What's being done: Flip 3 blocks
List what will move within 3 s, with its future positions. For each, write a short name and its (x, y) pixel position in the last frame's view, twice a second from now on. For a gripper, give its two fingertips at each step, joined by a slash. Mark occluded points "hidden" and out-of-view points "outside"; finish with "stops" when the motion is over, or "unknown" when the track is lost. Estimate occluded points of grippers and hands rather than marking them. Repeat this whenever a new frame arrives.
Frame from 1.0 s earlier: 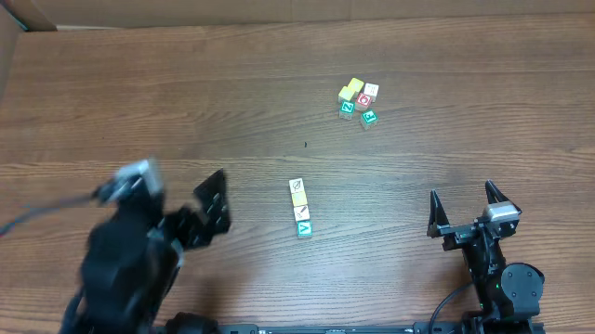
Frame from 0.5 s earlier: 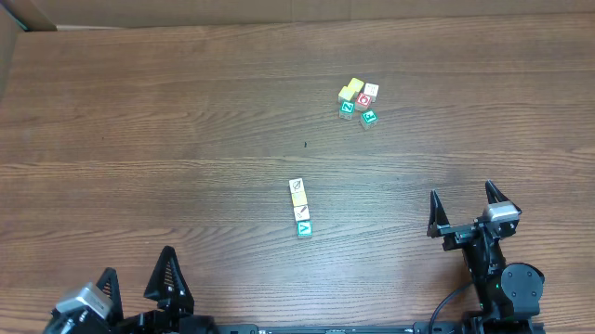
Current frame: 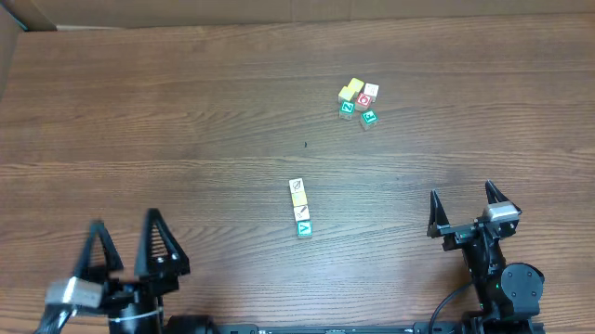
robot's left gripper: (102, 219)/(150, 208) (138, 183)/(183, 183) (176, 201)/(215, 191) (175, 198)/(221, 194) stops

